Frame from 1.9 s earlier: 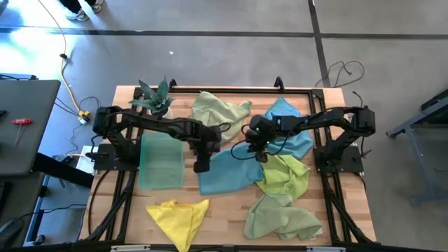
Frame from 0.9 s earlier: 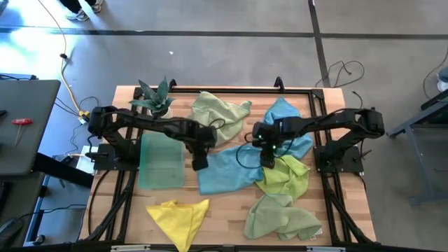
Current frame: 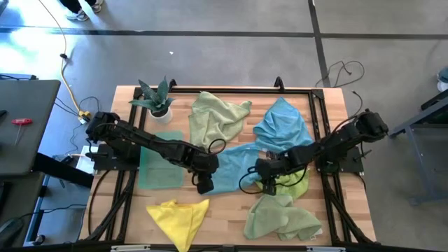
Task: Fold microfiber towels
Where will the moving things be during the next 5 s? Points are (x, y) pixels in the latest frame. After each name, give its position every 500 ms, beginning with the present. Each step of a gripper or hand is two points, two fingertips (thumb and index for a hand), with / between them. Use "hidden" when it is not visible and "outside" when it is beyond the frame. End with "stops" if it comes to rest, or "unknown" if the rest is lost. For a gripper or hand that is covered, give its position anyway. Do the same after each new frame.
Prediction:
robot's left gripper: (210, 175)/(211, 178) (209, 178)/(210, 181) (209, 178)/(210, 181) (213, 181)/(214, 184) (220, 188)/(220, 195) (223, 199)/(222, 208) (218, 191)/(219, 200) (214, 189)/(214, 194) (203, 185)/(203, 185) stops
robot's right gripper: (259, 182)/(260, 175) (257, 180)/(258, 177) (263, 187)/(263, 187) (269, 186)/(269, 186) (266, 189)/(268, 185) (264, 185)/(264, 178) (263, 184)/(263, 177) (259, 187)/(259, 179) (255, 192)/(254, 184) (247, 185)/(247, 178) (257, 192)/(257, 185)

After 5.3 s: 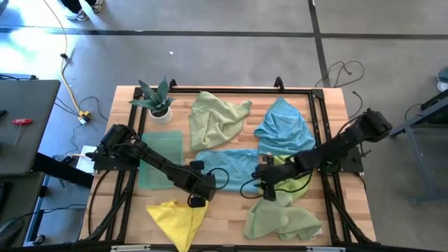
robot's left gripper: (202, 184)/(202, 184) (202, 186)/(202, 186) (202, 186)/(202, 189) (210, 194)/(210, 201) (246, 188)/(246, 194) (253, 192)/(252, 199) (255, 189)/(254, 201) (253, 185)/(253, 196) (249, 181)/(251, 190) (251, 187)/(251, 188) (250, 181)/(250, 181)
robot's right gripper: (253, 185)/(253, 178) (248, 182)/(249, 176) (249, 186)/(250, 178) (255, 191)/(255, 182) (268, 185)/(269, 176) stops

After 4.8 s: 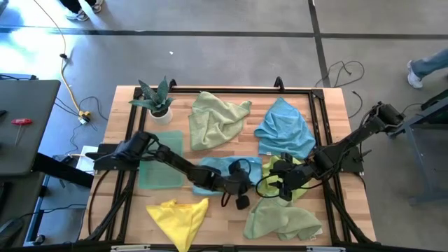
light blue microfiber towel: (227, 174) (223, 174) (216, 173) (211, 174) stops
robot's left gripper: (255, 185)/(255, 185) (240, 183)/(240, 183) (215, 180)/(215, 180) (203, 184)/(203, 184) (197, 183)/(197, 183) (195, 181)/(198, 182) (189, 177)/(199, 181) (221, 174)/(227, 184) (225, 178)/(229, 189) (220, 180)/(223, 191) (221, 179)/(224, 187)

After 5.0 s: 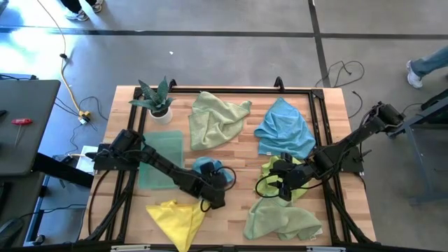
light blue microfiber towel: (210, 173) (210, 173) (207, 174) (204, 176) stops
robot's left gripper: (221, 179)/(224, 187) (223, 183)/(223, 183) (222, 177)/(222, 177) (212, 168)/(212, 168) (205, 170)/(206, 170) (201, 161)/(207, 168) (214, 175)/(217, 182) (213, 194)/(218, 203) (219, 184)/(223, 196) (202, 159)/(210, 168) (189, 153)/(198, 162)

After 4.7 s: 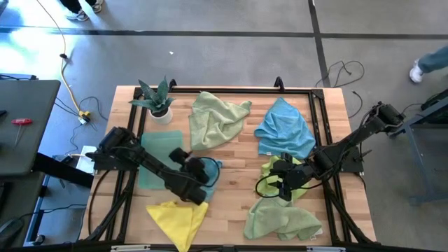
light blue microfiber towel: (203, 178) (203, 178) (203, 178) (201, 178) (199, 178) (199, 178) (205, 178) (211, 178) stops
passerby's hand: outside outside outside (410, 5)/(405, 6) (388, 25)/(382, 26) (380, 67)/(373, 67) (411, 129)/(404, 127) outside outside outside outside
robot's left gripper: (191, 151)/(199, 159) (195, 163)/(202, 174) (215, 178)/(221, 188) (216, 176)/(223, 184) (210, 170)/(217, 179) (196, 162)/(204, 170) (197, 160)/(205, 167) (217, 158)/(225, 165) (221, 155)/(228, 162) (210, 167)/(216, 177) (218, 166)/(223, 177)
robot's right gripper: (268, 184)/(269, 175) (268, 184)/(269, 176) (267, 187)/(267, 179) (254, 185)/(255, 177) (246, 179)/(247, 172) (243, 167)/(246, 160) (227, 169)/(230, 162) (226, 183)/(227, 175) (224, 183)/(225, 176) stops

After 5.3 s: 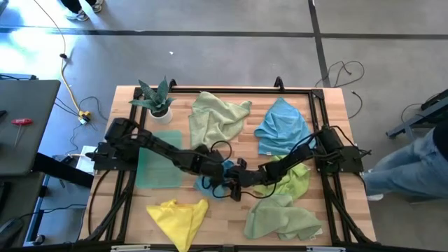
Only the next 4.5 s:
robot's left gripper: (214, 159)/(220, 169) (208, 151)/(213, 162) (204, 155)/(209, 165) (203, 173)/(208, 184) (190, 178)/(196, 189) (210, 192)/(212, 205) (216, 200)/(218, 214) (218, 201)/(218, 214) (211, 194)/(212, 206) (206, 187)/(209, 199)
robot's right gripper: (223, 185)/(224, 178) (224, 187)/(226, 179) (220, 180)/(222, 172) (224, 169)/(227, 162) (226, 179)/(228, 171) (227, 182)/(228, 174) (236, 193)/(236, 185) (243, 198)/(241, 189) stops

